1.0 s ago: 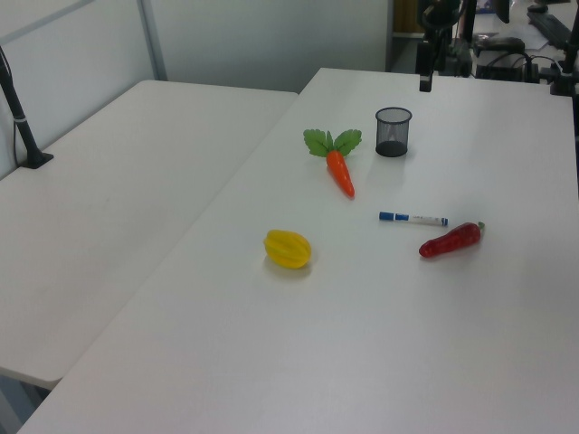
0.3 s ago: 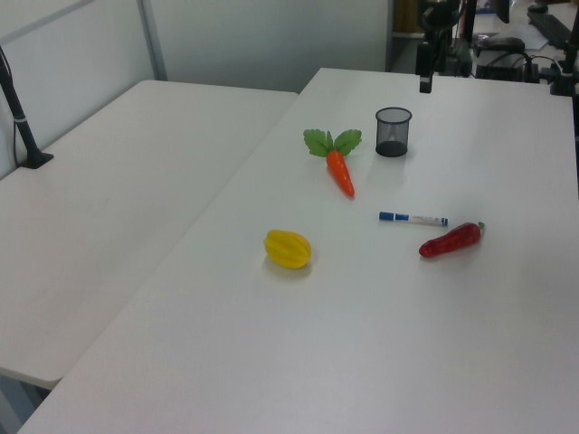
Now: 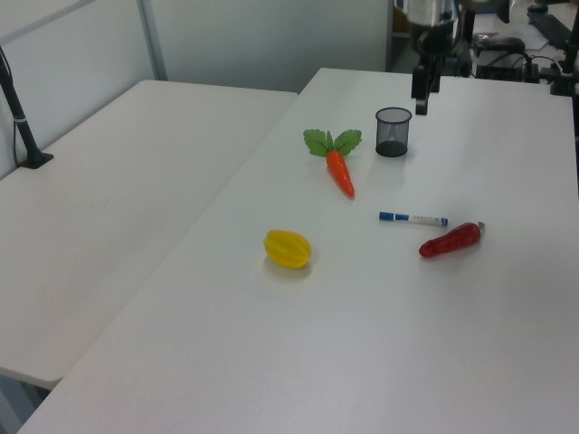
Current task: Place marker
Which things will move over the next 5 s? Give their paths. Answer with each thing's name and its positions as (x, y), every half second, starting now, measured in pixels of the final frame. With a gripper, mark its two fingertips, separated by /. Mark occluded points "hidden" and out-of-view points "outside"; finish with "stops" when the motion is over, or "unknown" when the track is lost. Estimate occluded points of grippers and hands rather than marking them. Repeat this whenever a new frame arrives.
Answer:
blue and white marker: (413, 219) (413, 219) (413, 219) (413, 219) (413, 218) (411, 216) (410, 179) (418, 129) (439, 97) (426, 70) (397, 73)
gripper: (432, 96)/(420, 116) (424, 152)/(415, 175) (412, 188)/(404, 212) (406, 203)/(400, 222) (400, 214)/(397, 221) (398, 214)/(397, 219) (396, 178)/(394, 183) (403, 127)/(401, 131) (426, 95)/(424, 99) (412, 64)/(409, 67) (387, 62)/(383, 64)

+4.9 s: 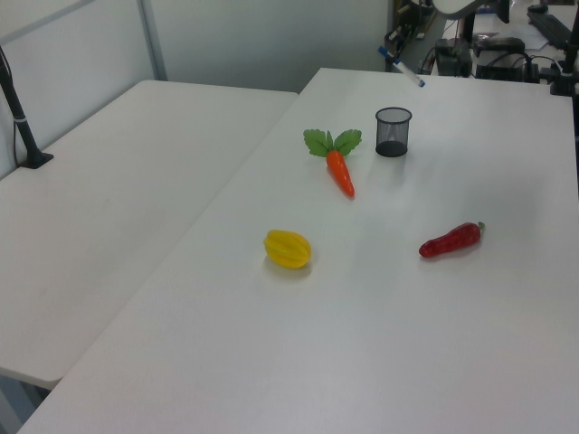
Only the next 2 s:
blue and white marker: (402, 67) (382, 92) (381, 107) (389, 126) (389, 126)
gripper: (392, 60)/(388, 63) (374, 84)/(370, 86) (374, 98)/(370, 101) (381, 92)/(361, 105) (371, 94)/(352, 108)

